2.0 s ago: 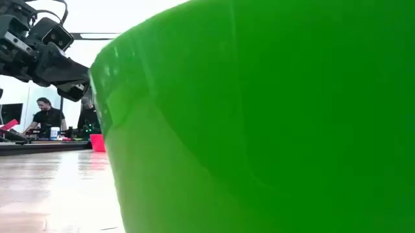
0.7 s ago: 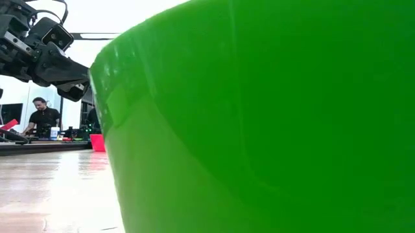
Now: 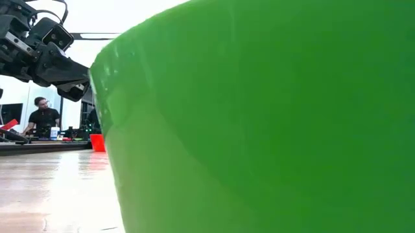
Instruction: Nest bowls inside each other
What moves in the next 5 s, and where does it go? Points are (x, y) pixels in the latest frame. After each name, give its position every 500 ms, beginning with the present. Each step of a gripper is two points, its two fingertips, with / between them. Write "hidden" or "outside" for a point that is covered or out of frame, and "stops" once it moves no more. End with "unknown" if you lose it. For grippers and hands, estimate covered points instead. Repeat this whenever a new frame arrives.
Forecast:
left gripper: (99, 76)/(96, 74) (99, 76)/(96, 74) (99, 76)/(96, 74) (99, 76)/(96, 75) (99, 75)/(96, 73) (100, 67)/(97, 65) (98, 34)/(96, 33) (101, 23)/(99, 21) (106, 38)/(102, 37) (112, 53)/(106, 52) (116, 68)/(107, 68)

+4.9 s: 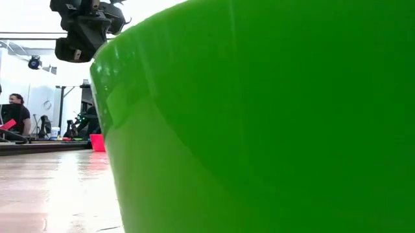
left gripper: (114, 64)/(106, 63) (121, 86)/(110, 84) (129, 92)/(115, 91) (134, 102)/(119, 101) (134, 116)/(120, 115) (139, 129)/(126, 128) (139, 135)/(132, 133) (141, 130)/(135, 129) (142, 125)/(139, 124) (149, 111)/(146, 111) (157, 102)/(155, 101)

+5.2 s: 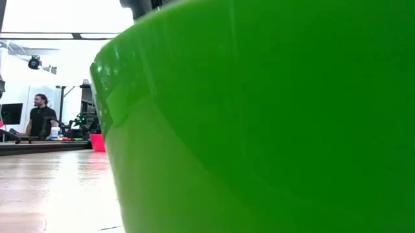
left gripper: (161, 100)/(158, 100) (167, 103)/(165, 102) (174, 106)/(171, 105) (177, 114)/(175, 114) (179, 126)/(176, 125) (178, 132)/(176, 131) (178, 134)/(174, 133) (182, 133)/(171, 133) (183, 128)/(172, 128) (187, 110)/(177, 109) (196, 90)/(185, 89)

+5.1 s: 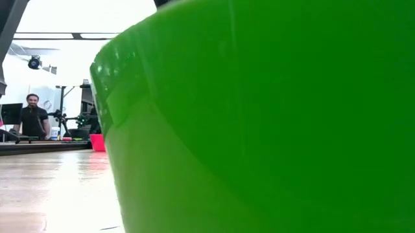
green plastic bowl: (266, 120) (266, 120) (266, 120) (266, 120) (266, 120) (266, 120) (266, 120) (266, 120) (266, 120) (266, 120) (254, 119)
left gripper: (198, 86)/(187, 85) (195, 67)/(184, 65) (171, 38)/(159, 36) (138, 5)/(123, 2) (167, 24)/(145, 19) (187, 47)/(157, 44) (184, 66)/(149, 64) (182, 84)/(142, 82) (179, 99)/(133, 100) (172, 122)/(121, 124) (160, 133)/(120, 135)

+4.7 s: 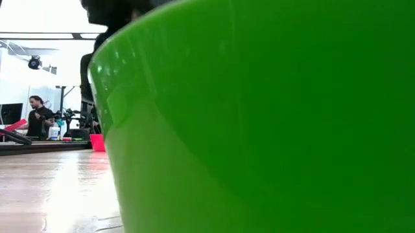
green plastic bowl: (266, 120) (246, 118) (225, 116) (218, 110) (220, 72) (214, 33) (196, 22) (180, 20) (164, 35) (171, 62) (189, 84)
left gripper: (169, 133)/(117, 135) (155, 133)/(122, 135) (142, 133)/(126, 135) (136, 125)/(128, 127) (135, 96)/(128, 98) (137, 51)/(131, 54) (138, 33)/(133, 36) (133, 31)/(129, 35) (126, 47)/(122, 50) (145, 71)/(141, 73) (171, 87)/(168, 89)

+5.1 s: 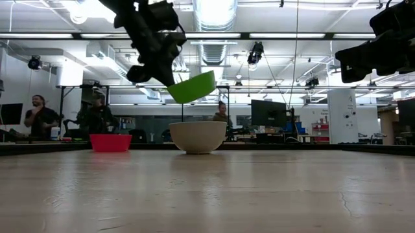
green plastic bowl: (193, 88) (196, 102) (198, 113) (197, 123) (196, 128) hidden hidden hidden hidden hidden hidden
left gripper: (175, 90)/(172, 92) (180, 101)/(176, 102) (181, 111)/(178, 112) (180, 120)/(177, 122) (180, 126)/(177, 126) (183, 131)/(174, 131) (184, 126)/(177, 126) (188, 105)/(182, 107) (184, 93)/(178, 96) (161, 85)/(154, 89) (112, 73)/(107, 81)

